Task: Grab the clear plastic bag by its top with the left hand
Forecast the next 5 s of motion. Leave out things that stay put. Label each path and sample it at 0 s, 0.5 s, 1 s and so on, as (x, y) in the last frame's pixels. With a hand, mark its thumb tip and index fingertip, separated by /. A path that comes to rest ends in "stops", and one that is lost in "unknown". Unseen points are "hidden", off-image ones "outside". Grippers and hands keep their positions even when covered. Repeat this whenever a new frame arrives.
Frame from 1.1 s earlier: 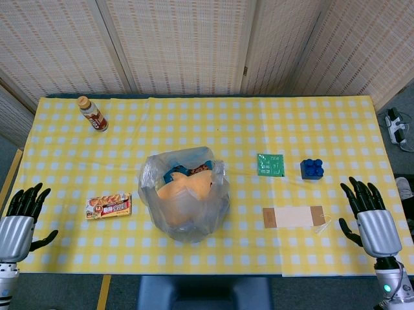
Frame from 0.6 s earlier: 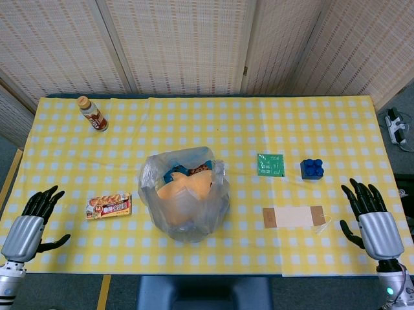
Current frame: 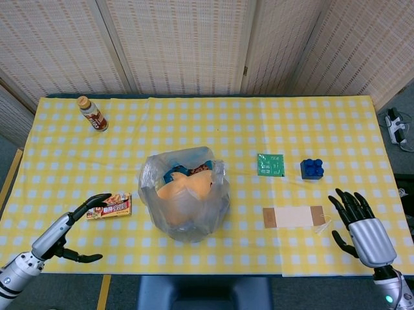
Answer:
left robot hand: (102, 256)/(111, 194) (117, 248)/(135, 187) (123, 234)/(137, 181) (143, 228)/(160, 181) (157, 230)/(177, 188) (167, 234)/(190, 191) (176, 233)/(200, 189) (182, 235)/(208, 188) (185, 239)/(215, 191) (192, 244)/(225, 195) (199, 242)/(233, 188)
right robot hand: (333, 231)/(329, 196) (328, 239)/(320, 203) (333, 236)/(326, 201) (339, 236)/(333, 200) (343, 236)/(337, 200) (344, 236)/(339, 200) stops

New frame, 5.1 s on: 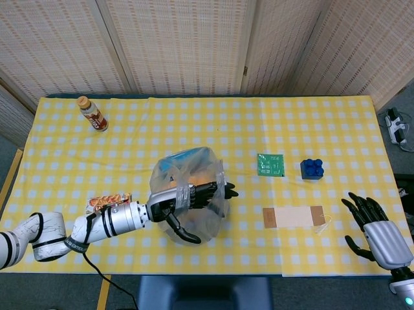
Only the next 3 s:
clear plastic bag with contents: (190, 195) (189, 196) (190, 196) (190, 195) (188, 196) (187, 197) (180, 201)
left robot hand: (201, 242)/(235, 186) (202, 243)/(240, 192) (206, 234)/(239, 180) (208, 236)/(241, 178) (206, 220)/(217, 193) (200, 204)/(196, 198) (192, 189)/(187, 184)

